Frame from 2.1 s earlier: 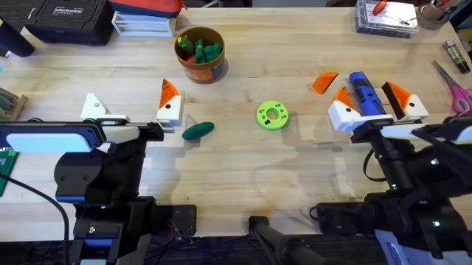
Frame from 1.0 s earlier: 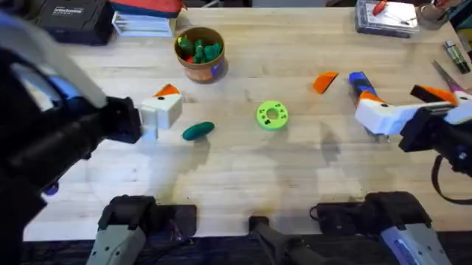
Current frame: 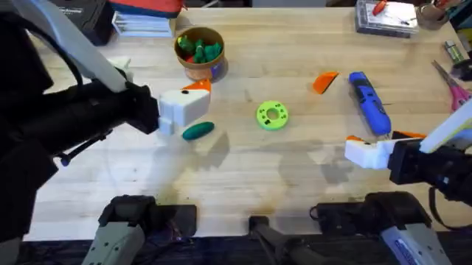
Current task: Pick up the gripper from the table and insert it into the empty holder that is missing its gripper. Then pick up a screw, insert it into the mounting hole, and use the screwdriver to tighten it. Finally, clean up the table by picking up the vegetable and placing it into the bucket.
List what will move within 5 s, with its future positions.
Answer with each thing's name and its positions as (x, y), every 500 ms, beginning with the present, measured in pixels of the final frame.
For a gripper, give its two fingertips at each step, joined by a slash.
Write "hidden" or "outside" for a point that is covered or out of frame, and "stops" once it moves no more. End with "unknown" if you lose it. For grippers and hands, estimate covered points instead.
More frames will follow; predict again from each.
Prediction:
left gripper: (128, 59)/(209, 79) (119, 57)/(209, 88) (149, 77)/(223, 110) (154, 89)/(219, 111) (165, 91)/(228, 119) (176, 93)/(237, 127) stops
right gripper: (348, 137)/(394, 132) (348, 137)/(394, 132) (348, 137)/(394, 132) (348, 137)/(394, 132) (348, 137)/(394, 132) (348, 137)/(394, 132) (353, 119)/(398, 114) (364, 73)/(409, 68) (334, 84)/(355, 79) (324, 88)/(340, 78) (319, 89)/(331, 79)

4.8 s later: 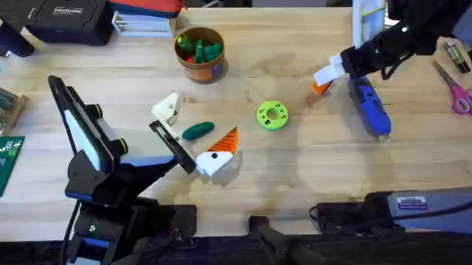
orange gripper finger piece: (324, 82) (324, 82) (338, 72) (343, 56) (248, 79) (218, 112) (213, 117) (203, 117) (198, 118) (191, 114) (184, 110)
left gripper: (176, 93)/(237, 127) (176, 93)/(237, 127) (176, 93)/(237, 127) (176, 93)/(237, 127) (176, 93)/(237, 127) (194, 103)/(246, 149) (198, 105)/(248, 155) (192, 103)/(244, 146) (193, 104)/(245, 148) (186, 101)/(240, 139) (178, 97)/(236, 131)
right gripper: (318, 90)/(332, 78) (321, 87)/(329, 80) (336, 73)/(341, 71) (342, 53)/(347, 55) (253, 73)/(255, 78) (225, 103)/(229, 111) (219, 107)/(224, 116) (209, 106)/(214, 116) (200, 107)/(206, 118) (193, 102)/(198, 113) (185, 97)/(191, 107)

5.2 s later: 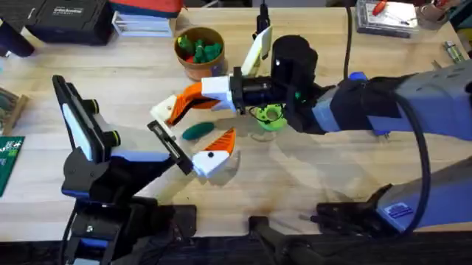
orange gripper finger piece: (181, 108) (181, 108) (178, 107) (181, 109) (197, 117) (204, 119) (204, 120) (201, 118) (190, 112) (184, 110) (191, 112)
left gripper: (175, 95)/(234, 127) (176, 96)/(235, 127) (171, 93)/(231, 124) (175, 95)/(235, 127) (192, 103)/(245, 147) (198, 106)/(248, 155) (199, 106)/(248, 155) (196, 104)/(246, 152) (185, 99)/(241, 140) (179, 96)/(238, 133) (191, 102)/(242, 140)
right gripper: (181, 95)/(188, 105) (181, 95)/(188, 105) (177, 94)/(184, 105) (181, 96)/(188, 106) (190, 104)/(201, 115) (200, 102)/(215, 116) (204, 109)/(212, 120) (203, 111)/(208, 120) (192, 104)/(198, 113) (185, 100)/(192, 110) (193, 97)/(200, 107)

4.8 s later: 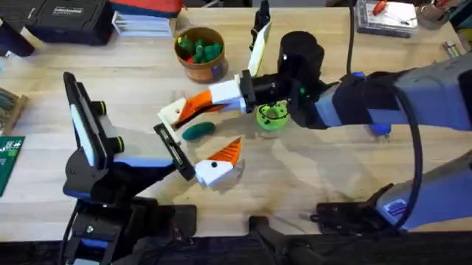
orange gripper finger piece: (189, 111) (195, 115) (201, 118) stops
left gripper: (184, 99)/(241, 137) (202, 106)/(244, 145) (219, 113)/(247, 152) (226, 116)/(248, 155) stops
right gripper: (190, 101)/(196, 110) (199, 91)/(206, 102) (209, 82)/(216, 93) (221, 84)/(230, 89) (234, 95)/(247, 87) (248, 105)/(263, 85) (256, 120)/(267, 100) (261, 133)/(271, 114) (262, 132)/(272, 118) (262, 128)/(271, 116) (261, 127)/(270, 116)

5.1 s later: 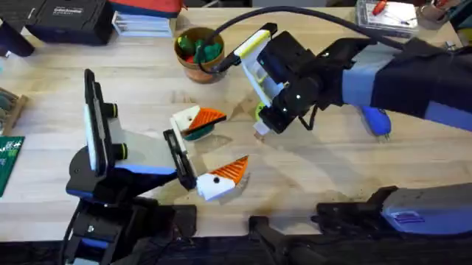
right gripper: (261, 127)/(270, 116) (264, 121)/(268, 117) (263, 121)/(267, 117) (262, 113)/(265, 110) (260, 106)/(264, 102) (234, 91)/(238, 87) (198, 112)/(202, 108) (187, 117)/(191, 114) stops

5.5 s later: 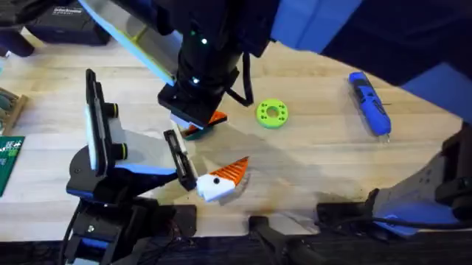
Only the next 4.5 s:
orange gripper finger piece: (204, 120) (205, 121) (205, 121) (204, 119) (206, 123) (215, 138) stops
small black screw: hidden hidden hidden (190, 119) (191, 122) (198, 138) stops
left gripper: (227, 117)/(249, 156) (227, 118)/(249, 156) (227, 117)/(249, 155) (226, 116)/(249, 155) (228, 120)/(246, 152) (237, 134)/(237, 136) stops
right gripper: (188, 121)/(192, 117) (187, 123)/(192, 116) (182, 132)/(186, 111) (197, 116)/(209, 87) (251, 142)/(274, 108) (281, 162)/(296, 121) (296, 133)/(315, 105) (341, 86)/(361, 75) (353, 98)/(373, 86) (348, 101)/(372, 91)

